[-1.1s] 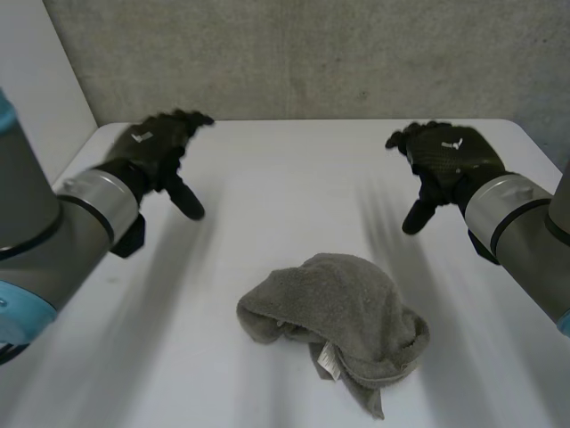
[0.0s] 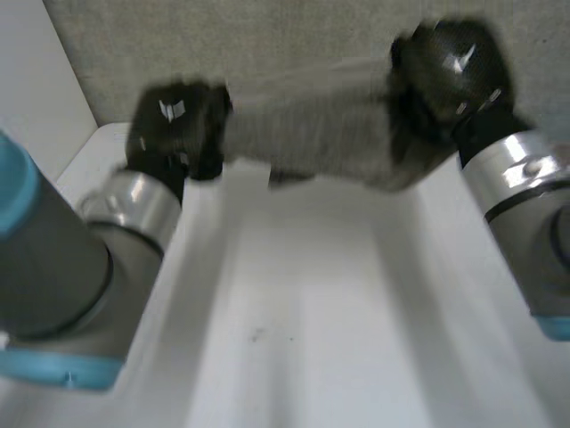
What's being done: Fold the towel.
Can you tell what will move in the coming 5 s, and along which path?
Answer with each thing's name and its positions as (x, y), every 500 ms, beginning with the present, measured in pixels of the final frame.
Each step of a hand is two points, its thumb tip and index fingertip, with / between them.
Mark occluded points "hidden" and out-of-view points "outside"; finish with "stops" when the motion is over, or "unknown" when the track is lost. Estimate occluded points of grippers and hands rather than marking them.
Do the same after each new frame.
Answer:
gray towel: (334, 129) (311, 268) (303, 291) (297, 298) (297, 298) (297, 298) (297, 298) (297, 297) (300, 292) (308, 279) (316, 266)
left robot hand: (220, 152)/(226, 128) (236, 297)/(252, 259) (239, 288)/(265, 227) (223, 310)/(257, 244) (195, 366)/(237, 310) (216, 333)/(243, 297) (206, 324)/(241, 273) (193, 374)/(244, 323) (225, 331)/(246, 314) (209, 263)/(220, 256) (209, 248)/(219, 242)
right robot hand: (398, 110)/(395, 79) (388, 274)/(368, 225) (416, 290)/(394, 227) (418, 302)/(393, 240) (406, 314)/(376, 251) (407, 320)/(377, 258) (416, 340)/(386, 278) (414, 340)/(384, 278) (413, 340)/(384, 280) (410, 316)/(391, 269) (416, 223)/(406, 209)

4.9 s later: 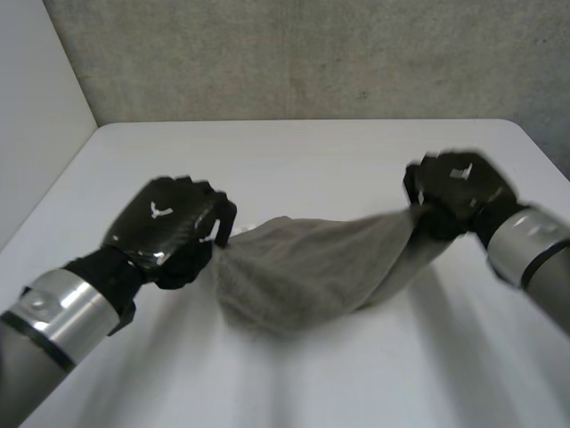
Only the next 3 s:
gray towel: (318, 266) (308, 266) (299, 266) (289, 267) (288, 267) (367, 189) (374, 309)
left robot hand: (210, 251)/(220, 244) (206, 238)/(216, 231) (202, 226)/(212, 218) (199, 213)/(208, 204) (199, 218)/(208, 210) (230, 113)/(242, 101) (270, 268)/(280, 259)
right robot hand: (423, 217)/(414, 206) (387, 248)/(373, 219) (350, 278)/(331, 233) (313, 309)/(289, 246) (312, 276)/(297, 241) (427, 92)/(404, 71) (410, 248)/(377, 200)

